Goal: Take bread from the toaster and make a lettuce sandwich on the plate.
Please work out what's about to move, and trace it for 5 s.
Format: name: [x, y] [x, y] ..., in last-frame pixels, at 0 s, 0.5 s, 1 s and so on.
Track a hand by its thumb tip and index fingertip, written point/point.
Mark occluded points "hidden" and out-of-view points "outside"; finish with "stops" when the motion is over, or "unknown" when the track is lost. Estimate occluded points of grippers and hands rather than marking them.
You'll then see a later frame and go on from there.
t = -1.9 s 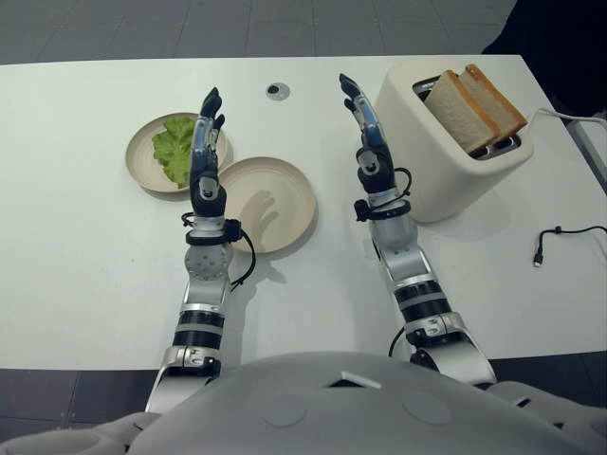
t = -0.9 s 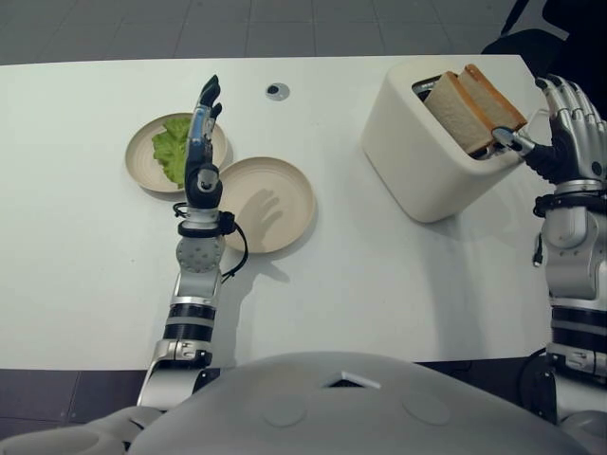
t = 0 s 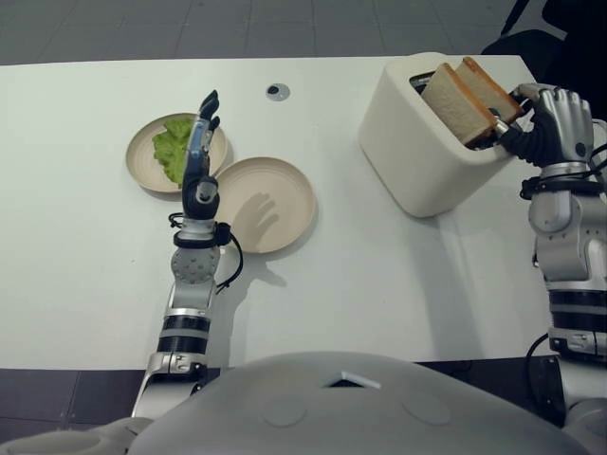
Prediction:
slice of bread: [480, 100] [402, 111] [255, 200] [264, 210] [272, 220] [277, 227] [277, 227] [277, 227] [277, 227] [279, 229] [282, 231]
green lettuce leaf: [179, 150] [179, 150] [179, 150] [180, 147] [180, 144] [197, 155] [196, 162] [194, 166] [182, 160] [225, 196] [275, 217]
beige plate: [176, 153] [176, 153] [176, 153] [176, 145] [176, 137] [195, 145] [191, 149] stops
beige plate: [261, 205] [261, 205] [258, 206] [265, 214] [273, 222] [277, 227] [277, 227] [277, 227] [277, 227] [279, 229] [282, 230]
left robot hand: [206, 191]/[215, 90] [193, 185]/[193, 88] [185, 149]/[140, 97] [187, 152]/[156, 112] [189, 155]/[172, 127] [207, 169]/[204, 154] [214, 182]/[204, 149] [217, 175]/[199, 135] [207, 160]/[195, 132] [239, 216]/[245, 193] [291, 235]/[300, 211]
right robot hand: [491, 112]/[512, 94] [428, 103]/[450, 74] [268, 177]/[276, 159] [281, 190]/[281, 157] [293, 202]/[285, 155] [301, 210]/[288, 155] [303, 212]/[292, 158] [303, 216]/[293, 165] [301, 220]/[291, 170] [322, 201]/[314, 142] [361, 169]/[360, 94]

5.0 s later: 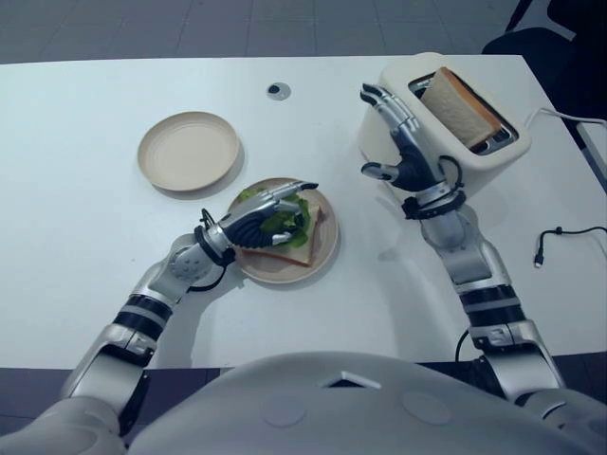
slice of bread: [282, 231] [282, 227] [282, 226] [282, 226] [278, 232] [272, 237] [272, 230] [273, 223] [275, 217] [278, 215] [281, 216]
slice of bread: [458, 112] [456, 111] [462, 105] [361, 148] [295, 189] [286, 211] [281, 205] [277, 199] [276, 197] [281, 200] [285, 203]
green lettuce leaf: [275, 217] [285, 229] [286, 231] [286, 232] [283, 238] [279, 242] [283, 230] [288, 217] [289, 205] [291, 197] [299, 198]
beige plate: [282, 230] [283, 226] [283, 226] [283, 226] [280, 231] [276, 237] [276, 230] [275, 223] [276, 218] stops
left robot hand: [291, 235]/[300, 211] [294, 263]/[321, 212] [265, 239]/[299, 161] [215, 216]/[228, 130] [217, 222]/[220, 132] [262, 251]/[271, 161] [257, 249]/[266, 157] [252, 248]/[260, 152] [260, 258]/[273, 170] [278, 256]/[294, 199] [283, 215]/[290, 195]
right robot hand: [361, 169]/[360, 94] [509, 108]/[572, 8] [475, 118]/[495, 99] [383, 141]/[395, 119] [320, 172]/[327, 151] [307, 194]/[315, 179] [302, 185]/[311, 171] [296, 177]/[308, 163] [295, 177]/[307, 164] [302, 181]/[310, 172] [312, 173]/[311, 167]

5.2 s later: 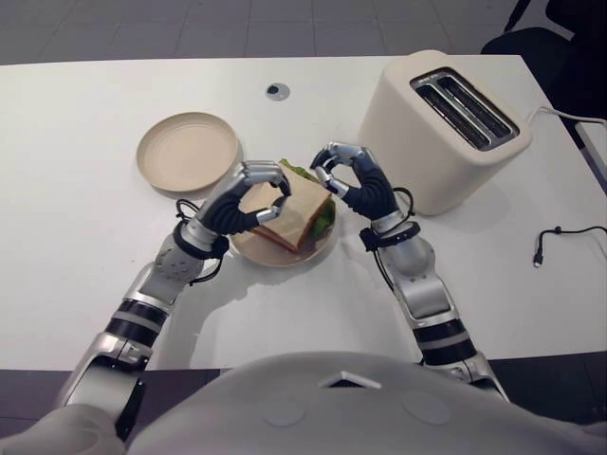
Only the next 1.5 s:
slice of bread: [283, 216] [292, 193] [306, 156] [306, 146]
slice of bread: [287, 205] [296, 183] [308, 149] [308, 138]
green lettuce leaf: [302, 198] [310, 180] [323, 148] [323, 137]
beige plate: [281, 215] [292, 195] [308, 155] [310, 143]
left robot hand: [285, 198]/[288, 193] [267, 253]/[272, 244] [252, 211]/[274, 177] [200, 206]/[249, 137]
right robot hand: [316, 170]/[312, 165] [295, 253]/[291, 244] [331, 202]/[318, 172] [383, 175]/[356, 118]

